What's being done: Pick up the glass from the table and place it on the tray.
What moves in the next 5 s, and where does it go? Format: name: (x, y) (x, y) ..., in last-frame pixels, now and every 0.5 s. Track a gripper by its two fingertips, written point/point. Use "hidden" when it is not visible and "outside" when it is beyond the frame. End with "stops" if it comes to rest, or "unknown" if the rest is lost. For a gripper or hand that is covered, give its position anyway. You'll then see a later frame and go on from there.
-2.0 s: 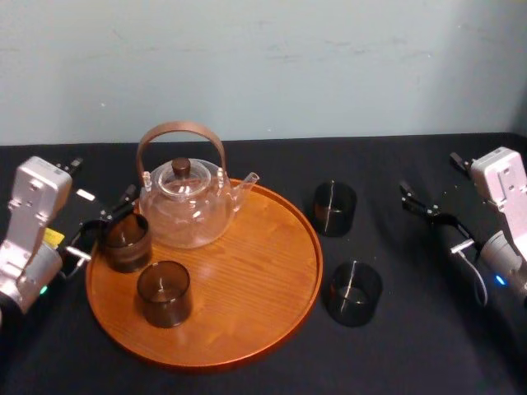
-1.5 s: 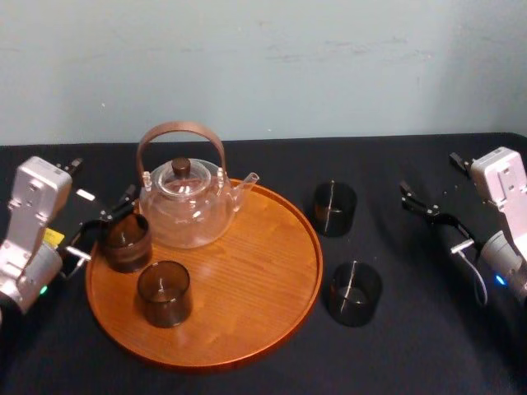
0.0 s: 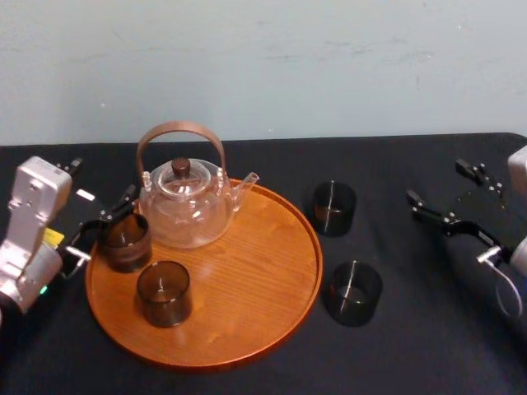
robot's right gripper: (412, 191)/(457, 164) (418, 236)/(458, 203) (407, 276)/(440, 238) (387, 294)/(416, 253) (376, 312)/(404, 269) (366, 314)/(393, 272) (355, 310)/(381, 272) (346, 305)/(373, 269) (339, 296)/(366, 261) stops

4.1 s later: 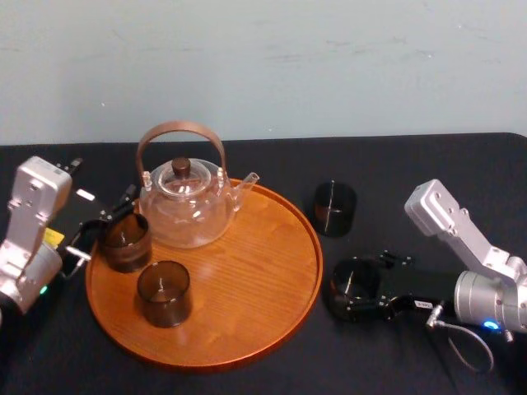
smoky glass cup: (354, 290) (355, 289) (356, 287) (357, 275) (347, 247) (302, 243) (263, 257) (252, 272) (253, 285) (253, 291) (251, 291)
robot's right gripper: (338, 297)/(364, 261) (338, 296)/(364, 260) (339, 295)/(363, 262) (341, 284)/(365, 252) (335, 251)/(358, 216) (286, 252)/(306, 213) (243, 270)/(261, 229) (236, 286)/(253, 246) (237, 297)/(254, 258) (237, 301)/(255, 262) (237, 303)/(256, 260)

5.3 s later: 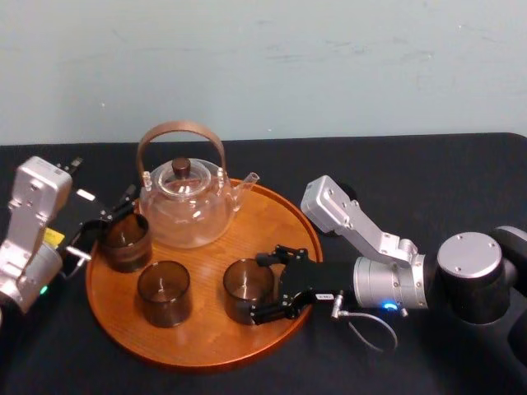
robot's right gripper: (237, 303)/(256, 260) (252, 307)/(270, 263) (299, 303)/(317, 258) (338, 243)/(367, 208) (357, 225)/(392, 201) (340, 221)/(375, 199) (324, 216)/(358, 194) (316, 213)/(350, 192) stops

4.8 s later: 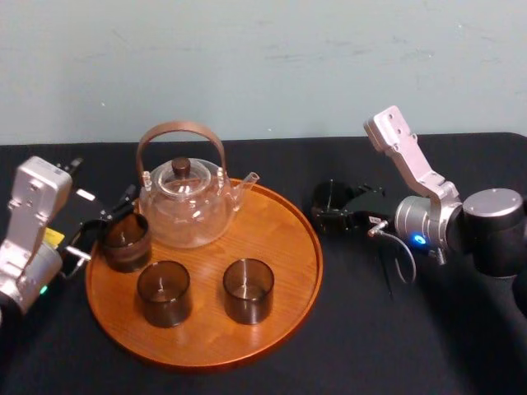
smoky glass cup: (333, 207) (335, 195) (325, 187) (296, 187) (275, 200) (269, 217) (270, 227) stops
robot's right gripper: (316, 209)/(347, 191) (316, 206)/(347, 188) (320, 179)/(351, 159) (284, 186)/(313, 160) (255, 206)/(282, 179) (253, 224)/(280, 199) (255, 233)/(281, 208) (255, 236)/(282, 211) (255, 237)/(283, 211) (255, 238)/(284, 210) (262, 239)/(291, 210)

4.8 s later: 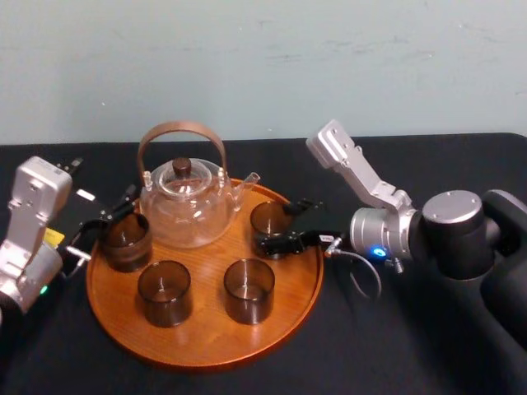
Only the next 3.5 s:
robot's right gripper: (255, 236)/(284, 209) (279, 239)/(307, 209) (316, 225)/(345, 192) (346, 183)/(384, 159) (377, 178)/(419, 164) (382, 193)/(424, 179) stops

